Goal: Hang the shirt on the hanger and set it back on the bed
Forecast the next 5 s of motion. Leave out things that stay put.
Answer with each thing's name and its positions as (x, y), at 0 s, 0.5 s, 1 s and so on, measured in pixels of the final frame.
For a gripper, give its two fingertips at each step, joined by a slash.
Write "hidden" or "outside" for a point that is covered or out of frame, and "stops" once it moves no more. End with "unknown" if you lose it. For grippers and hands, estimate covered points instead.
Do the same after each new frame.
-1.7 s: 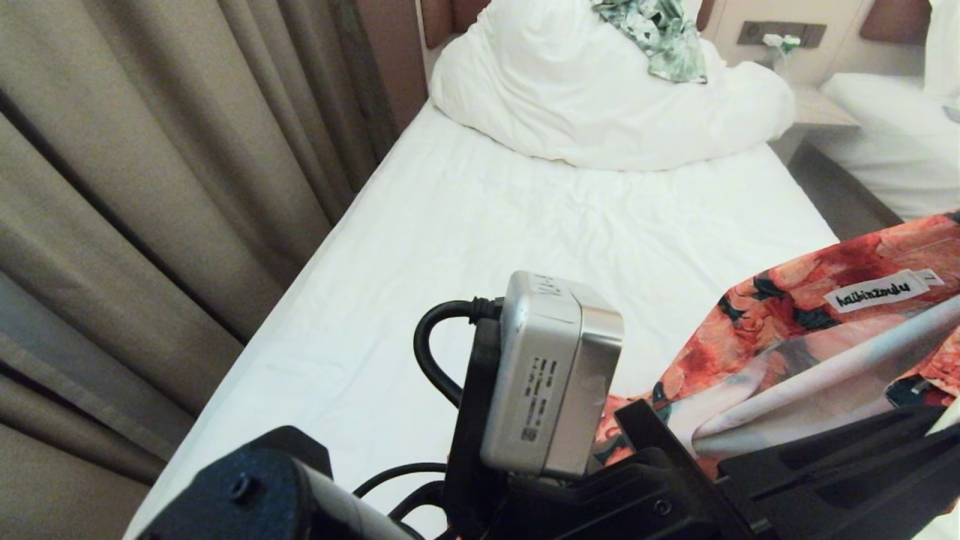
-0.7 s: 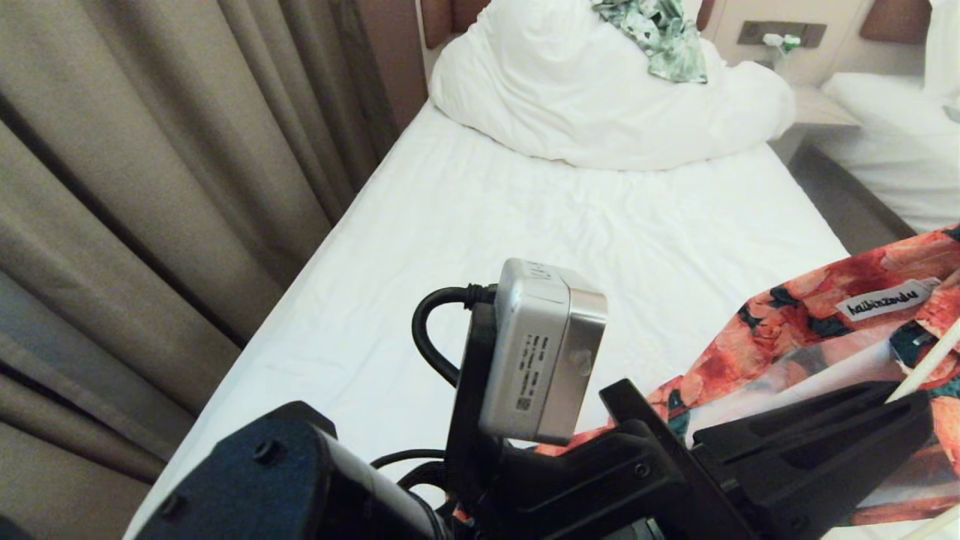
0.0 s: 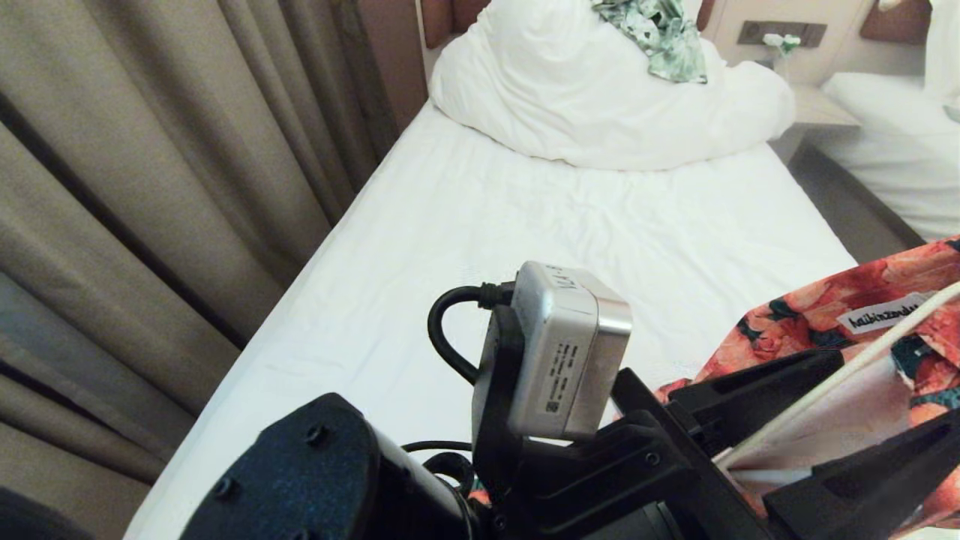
orange floral shirt: (810, 432) (788, 423) (775, 409) (752, 359) (691, 319) (636, 295) (620, 305) (625, 359) (641, 418) (670, 429) (667, 435)
white wire hanger: (912, 387) (880, 294) (843, 246) (765, 173) (669, 96) (600, 34) (601, 41) (653, 140) (718, 270) (771, 325) (770, 345)
robot's left gripper: (828, 360)/(936, 416) (658, 227)/(769, 253) (533, 174)/(602, 173) (484, 128)/(486, 128) (436, 115)/(437, 115) (393, 86)/(395, 85) (379, 65)/(380, 64) (395, 76)/(396, 76) (476, 177)/(478, 177) (545, 265)/(546, 265) (588, 328)/(589, 329)
robot's right gripper: outside (952, 247)/(952, 237) (890, 235)/(893, 227) (784, 177)/(788, 172) (664, 84)/(669, 83) outside outside (635, 162)/(641, 161) (705, 277)/(710, 276) (761, 331)/(765, 329) (757, 350)/(760, 349)

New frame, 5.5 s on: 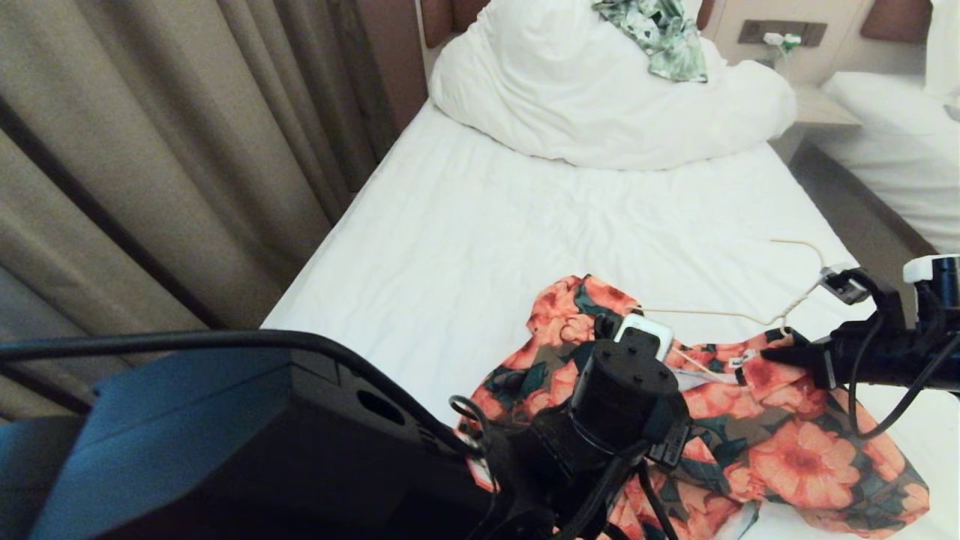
white wire hanger: (766, 343) (760, 341) (754, 339) (754, 340) (751, 342) (750, 342) (749, 341) (745, 331) (742, 320) (738, 308) (732, 312)
robot's left gripper: (624, 374)/(670, 395) (621, 350)/(682, 388) (620, 342)/(684, 382) (625, 349)/(690, 390) (618, 358)/(682, 399) (592, 345)/(653, 381) (591, 345)/(639, 373) (613, 358)/(615, 359) (616, 341)/(617, 342) (607, 313)/(608, 313) (560, 286)/(561, 287)
robot's right gripper: (754, 346)/(757, 345) (751, 344)/(754, 342) (745, 343)/(748, 341) (743, 344)/(746, 342) (740, 345)/(743, 344) (738, 346)/(741, 344) (736, 345)/(739, 343) (736, 344)/(739, 342) (738, 328)/(740, 326) (725, 314)/(728, 312) (715, 324)/(717, 322)

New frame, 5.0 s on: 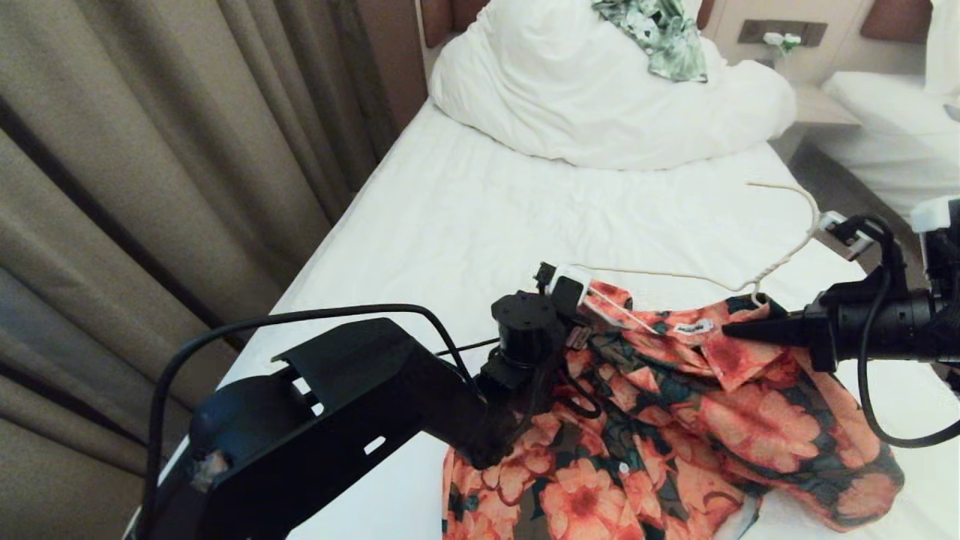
orange floral shirt: (657, 423) (642, 416) (639, 408) (635, 405) (633, 407) (627, 402) (618, 393) (608, 383) (604, 369) (600, 354) (594, 355)
white wire hanger: (732, 312) (722, 310) (710, 306) (703, 300) (704, 301) (690, 291) (665, 270) (639, 249) (633, 241) (627, 233) (627, 233)
robot's left gripper: (560, 286)/(561, 287) (540, 252)/(541, 253) (537, 217)/(539, 217) (541, 205)/(542, 205) (530, 229)/(532, 230) (567, 228)/(568, 228) (612, 218)/(614, 219) (634, 189)/(636, 190) (724, 229)/(726, 231) (734, 292)/(736, 294) (711, 286)/(771, 331)
robot's right gripper: (715, 324)/(717, 322) (711, 340)/(713, 338) (702, 340)/(703, 338) (699, 317)/(700, 314) (705, 322)/(706, 319) (689, 329)/(690, 326) (681, 281)/(681, 278) (633, 262)/(634, 259) (615, 260)/(616, 257) (619, 252)/(620, 249) (620, 250)/(621, 247)

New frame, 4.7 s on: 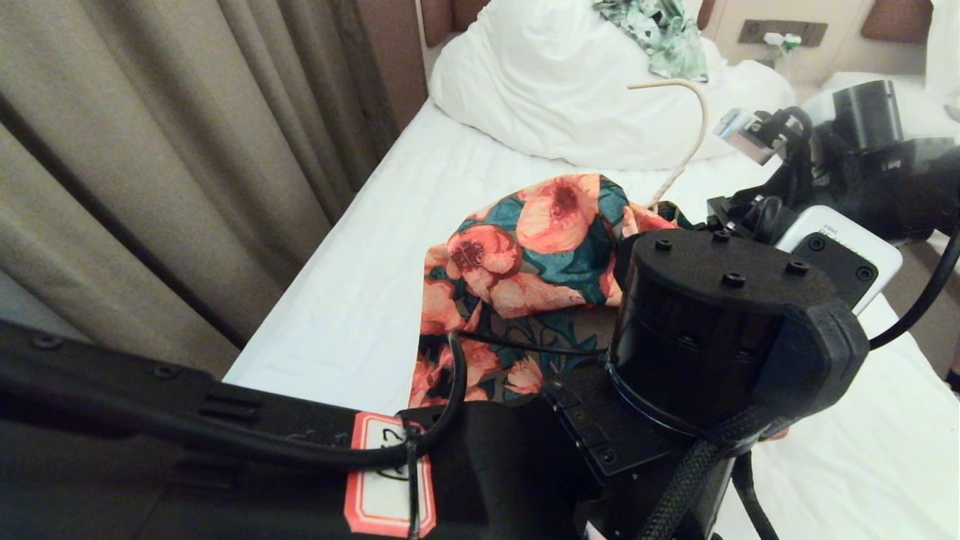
orange floral shirt: (597, 353) (592, 357) (588, 357) (583, 357) (574, 360) (573, 363) stops
white wire hanger: (627, 233) (627, 231) (627, 225) (607, 225) (575, 231) (577, 237) (575, 246) (577, 247) (579, 247) (582, 247) (587, 248)
robot's left gripper: (722, 294)/(748, 313) (708, 289)/(788, 352) (729, 343)/(833, 441) (692, 272)/(756, 314) (560, 177)/(562, 178) (514, 163)/(568, 183) (512, 170)/(590, 200) (502, 175)/(593, 210) (522, 160)/(634, 194) (545, 170)/(654, 197) (560, 172)/(664, 196)
robot's right gripper: (620, 250)/(621, 247) (620, 245)/(621, 242) (622, 237)/(622, 234) (612, 232)/(612, 230) (565, 246)/(566, 243) (571, 251)/(571, 248) (570, 259)/(570, 256) (570, 251)/(570, 248) (573, 250)/(573, 247) stops

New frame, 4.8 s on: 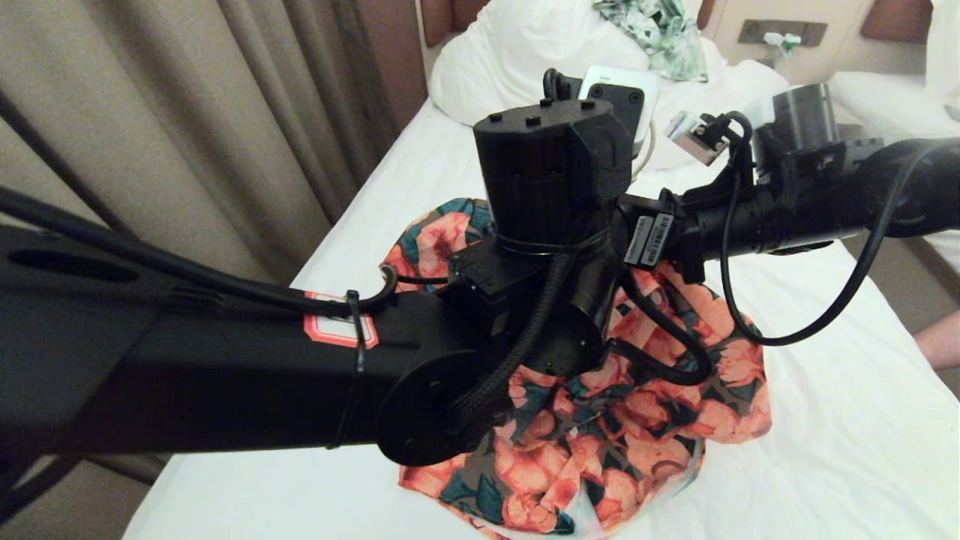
orange floral shirt: (573, 368) (576, 368) (579, 368) (582, 368) (587, 368) (591, 368) (596, 368) (597, 366) (597, 358) (594, 363) (591, 370)
white wire hanger: (585, 247) (589, 249) (593, 251) (597, 251) (592, 241) (587, 231) (588, 228) (585, 227) (588, 228) (591, 239) (594, 252)
robot's left gripper: (556, 171)/(661, 196) (579, 173)/(644, 189) (606, 179)/(613, 181) (604, 172)/(611, 174) (601, 159)/(608, 161) (593, 146)/(599, 147) (593, 147)/(599, 149) (588, 146)/(594, 148) (589, 148)/(595, 149) (595, 158)/(601, 159) (594, 170)/(600, 171)
robot's right gripper: (578, 248)/(579, 245) (577, 250)/(577, 247) (582, 247)/(582, 243) (587, 247)/(587, 242) (602, 271)/(596, 235) (649, 282)/(640, 231) (668, 258)/(653, 214) (690, 271)/(670, 229) (720, 238)/(690, 217) (721, 236)/(683, 225) (721, 207)/(681, 204)

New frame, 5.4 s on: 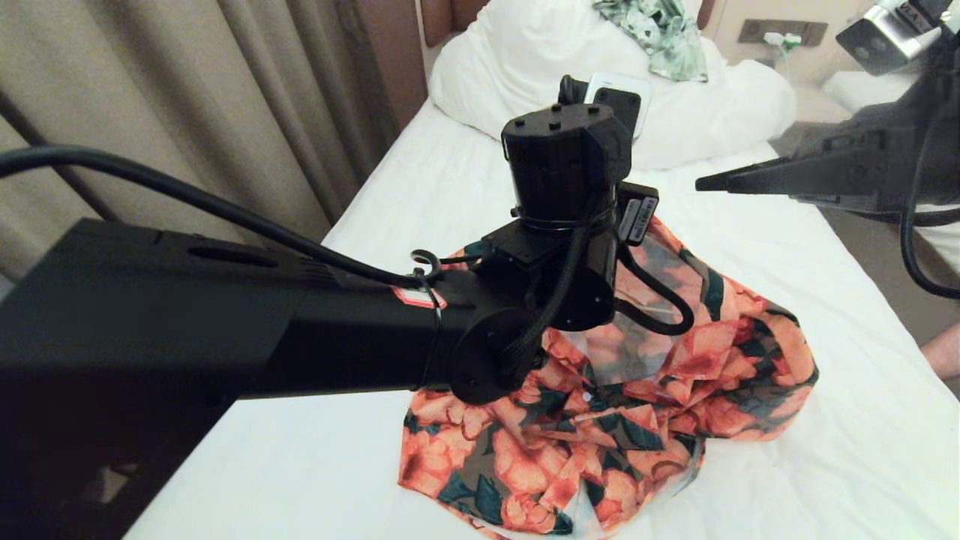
orange floral shirt: (588, 375) (570, 351) (552, 328) (539, 304) (536, 280) (533, 256) (529, 247) (523, 247) stops
white wire hanger: (597, 262) (563, 223) (529, 184) (505, 150) (501, 127) (496, 105) (494, 96) stops
robot's left gripper: (593, 168)/(599, 169) (557, 146)/(563, 147) (496, 101)/(502, 102) (478, 57)/(485, 58) (474, 14)/(481, 15) (459, 1)/(465, 2) outside outside outside stops
robot's right gripper: (721, 175)/(688, 175) (710, 167)/(717, 165) (736, 169)/(736, 169) (751, 161)/(752, 161) (763, 170)/(763, 170) (769, 176)/(769, 176) (773, 175)/(773, 175) (676, 186)/(687, 182) (572, 166)/(625, 152) (545, 169)/(594, 156) (524, 151)/(526, 150)

